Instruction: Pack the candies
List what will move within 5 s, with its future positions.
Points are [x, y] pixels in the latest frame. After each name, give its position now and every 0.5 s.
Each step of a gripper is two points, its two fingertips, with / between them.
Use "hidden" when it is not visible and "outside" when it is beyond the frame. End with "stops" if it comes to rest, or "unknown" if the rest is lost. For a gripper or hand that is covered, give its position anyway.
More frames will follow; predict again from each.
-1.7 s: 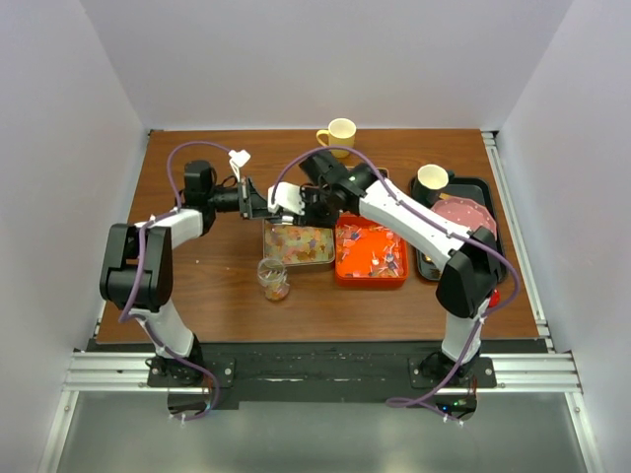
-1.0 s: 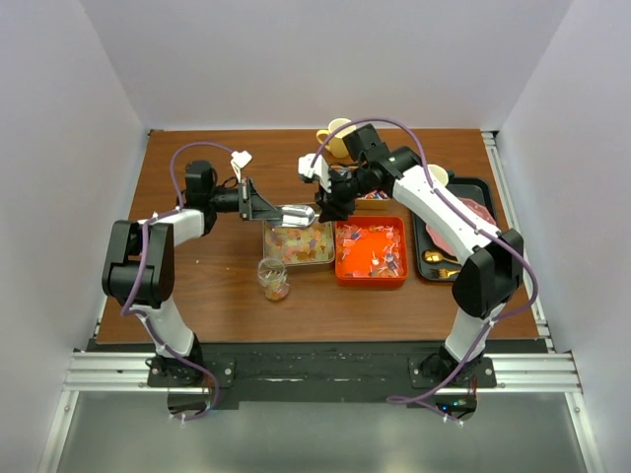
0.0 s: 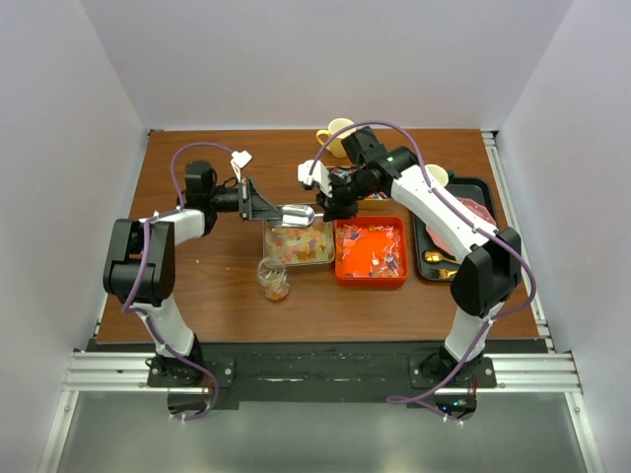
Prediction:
metal scoop: [299, 216] [311, 207] [314, 211] [309, 222] [306, 231] [307, 231] [309, 229] [310, 239] [303, 244] [291, 249] [286, 251]
robot's left gripper: [283, 215]/[283, 215] [264, 215]/[271, 212] [240, 242]/[255, 238] [243, 259]/[253, 255] [255, 260]/[256, 260] [257, 259]/[258, 259] [262, 261]/[263, 261] stops
robot's right gripper: [324, 219]/[324, 215] [333, 206]/[333, 203] [338, 192]/[337, 189] [338, 195]/[336, 193] [323, 213]/[321, 211] [332, 206]/[329, 203] [336, 209]/[333, 206] [332, 216]/[329, 214] [326, 222]/[324, 219] [316, 230]/[314, 227] [314, 242]/[313, 239]

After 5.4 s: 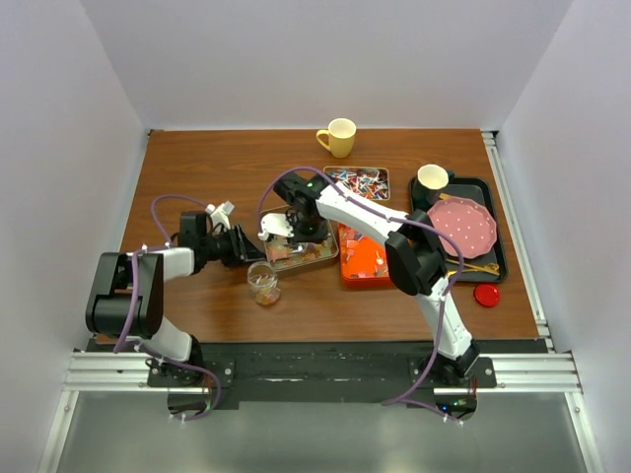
metal scoop: [285, 250] [285, 250] [289, 244] [295, 227] [292, 237] [287, 255] [281, 261] [273, 261] [272, 247] [270, 232] [277, 222]
robot's left gripper: [260, 258]/[266, 256] [254, 246]/[263, 244] [250, 230]/[258, 229] [246, 222]/[253, 221] [234, 219]/[245, 218] [227, 218]/[239, 217] [226, 216]/[238, 215] [226, 214]/[238, 212] [238, 213]/[238, 213] [253, 221]/[253, 221] [248, 214]/[254, 215]
robot's right gripper: [316, 243]/[316, 240] [313, 247]/[313, 244] [322, 242]/[322, 239] [326, 237]/[326, 234] [322, 216]/[321, 212] [320, 233]/[318, 230] [314, 231]/[312, 228] [311, 229]/[309, 227] [318, 220]/[316, 216] [297, 213]/[295, 210] [304, 208]/[304, 204]

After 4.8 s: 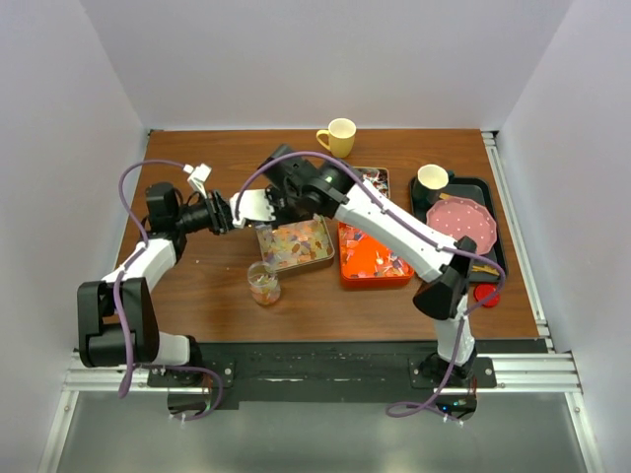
metal scoop: [269, 223] [294, 222] [306, 218] [309, 222] [312, 225] [302, 229] [292, 234] [282, 235] [274, 234] [262, 232] [262, 227]
square tin of gummy candies: [294, 237] [294, 237] [294, 237] [294, 237] [294, 237] [293, 236] [293, 235] [291, 233] [284, 228] [278, 228] [278, 228]
robot's left gripper: [251, 218]/[254, 219] [239, 223]/[251, 220] [239, 237]/[251, 232] [244, 241]/[255, 236] [245, 241]/[256, 236] [245, 252]/[255, 246] [250, 251]/[259, 245] [254, 251]/[261, 245] [252, 255]/[260, 249] [249, 261]/[257, 256] [243, 259]/[253, 253]
robot's right gripper: [293, 210]/[292, 206] [332, 210]/[331, 206] [321, 210]/[320, 207] [326, 215]/[326, 212] [330, 216]/[330, 213] [323, 224]/[322, 221] [314, 224]/[313, 221] [308, 228]/[308, 225] [304, 232]/[304, 230] [290, 229]/[290, 226] [290, 237]/[290, 235]

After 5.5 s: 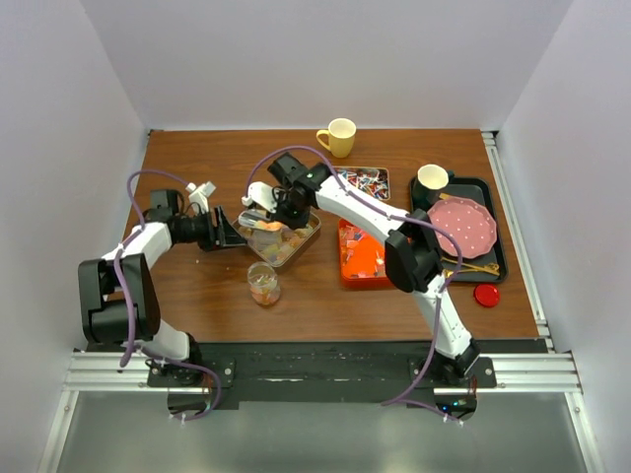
metal scoop: [262, 223] [276, 223] [289, 238] [288, 265] [275, 269] [269, 273] [267, 278] [273, 262] [314, 196] [315, 185] [311, 185]
square tin of gummy candies: [277, 228] [276, 228] [276, 228] [276, 228] [276, 228] [276, 228] [276, 228] [276, 228] [275, 227] [261, 224] [212, 221]
robot's left gripper: [236, 244]/[246, 242] [226, 242]/[235, 240] [206, 249]/[218, 245] [201, 247]/[214, 243] [200, 244]/[213, 240] [200, 244]/[214, 241] [199, 247]/[213, 241] [209, 216]/[224, 213] [236, 210]/[250, 213] [237, 212]/[241, 213] [167, 224]/[173, 224]
robot's right gripper: [293, 227]/[293, 224] [313, 222]/[313, 219] [332, 232]/[331, 229] [326, 245]/[325, 242] [311, 234]/[310, 231] [310, 236]/[308, 234] [312, 232]/[310, 229] [315, 221]/[313, 218] [360, 190]/[360, 187] [358, 185]/[359, 182] [351, 186]/[352, 183]

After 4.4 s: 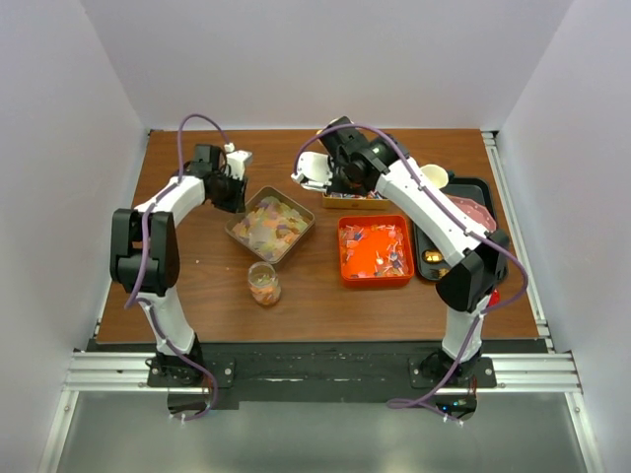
metal scoop: [315, 185] [312, 185] [332, 166] [363, 151] [383, 151] [379, 149] [375, 148] [360, 156] [330, 183] [304, 204] [298, 203]
square tin of gummy candies: [270, 225] [221, 221] [201, 220] [198, 219] [195, 218] [195, 218] [199, 220] stops
gold rectangular tin of lollipops: [356, 187] [356, 187] [356, 187] [356, 187] [356, 187] [341, 192] [312, 202] [303, 218] [304, 226] stops
robot's left gripper: [239, 209]/[244, 210] [184, 222]/[187, 222] [170, 174]/[190, 178] [292, 144]/[307, 150] [319, 177]/[331, 182] [319, 186]/[322, 187] [275, 192]/[276, 192] [269, 219]/[278, 220] [276, 183]/[285, 185] [287, 189]/[290, 190] [289, 193]/[289, 193]
robot's right gripper: [360, 185]/[360, 182] [352, 186]/[352, 183] [357, 184]/[358, 181] [409, 164]/[411, 161] [413, 169]/[415, 166] [409, 168]/[411, 166] [405, 166]/[407, 164] [393, 168]/[395, 165] [369, 198]/[370, 195] [342, 203]/[343, 200] [334, 202]/[334, 199]

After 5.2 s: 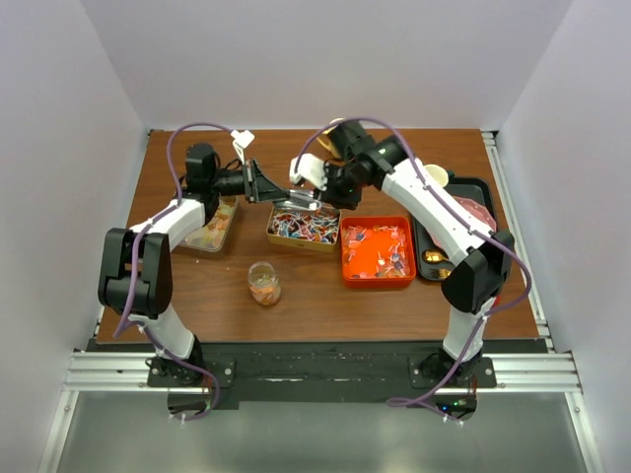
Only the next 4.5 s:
metal scoop: [300, 202] [301, 202] [302, 202] [303, 201] [303, 200] [310, 204] [323, 212] [337, 210] [339, 218] [337, 216]
robot's left gripper: [289, 195]/[289, 195] [289, 197]/[289, 197] [289, 196]/[289, 196] [289, 194]/[289, 194] [289, 194]/[289, 194] [272, 202]/[279, 202] [256, 219]/[256, 219] [267, 229]/[267, 229] [277, 230]/[277, 230] [278, 230]/[278, 230]
robot's right gripper: [336, 206]/[337, 197] [339, 200]/[341, 190] [334, 206]/[335, 197] [333, 203]/[334, 199] [331, 205]/[331, 202] [338, 186]/[338, 185] [345, 197]/[344, 195] [355, 195]/[354, 193] stops

